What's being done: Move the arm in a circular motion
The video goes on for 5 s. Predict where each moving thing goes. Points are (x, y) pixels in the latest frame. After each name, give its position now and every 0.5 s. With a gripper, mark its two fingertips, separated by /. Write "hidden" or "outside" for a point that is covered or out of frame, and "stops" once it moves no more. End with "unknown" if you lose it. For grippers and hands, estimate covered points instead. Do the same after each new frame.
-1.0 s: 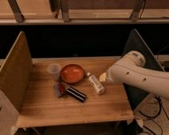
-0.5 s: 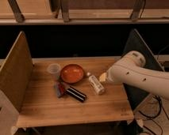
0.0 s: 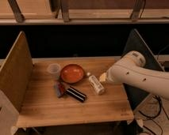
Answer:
robot's right gripper: (100, 80)/(116, 80) (100, 80)/(116, 80) (100, 78)/(117, 78) (96, 61)/(112, 58) (82, 56)/(96, 51) (62, 69)/(74, 61) (64, 78)/(77, 69) (84, 77)/(99, 70) (93, 60)/(108, 55) (74, 60)/(87, 55) (59, 77)/(72, 70)

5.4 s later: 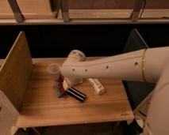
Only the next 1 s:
robot's right gripper: (64, 88)/(78, 80) (88, 80)/(102, 74) (85, 65)/(99, 60)

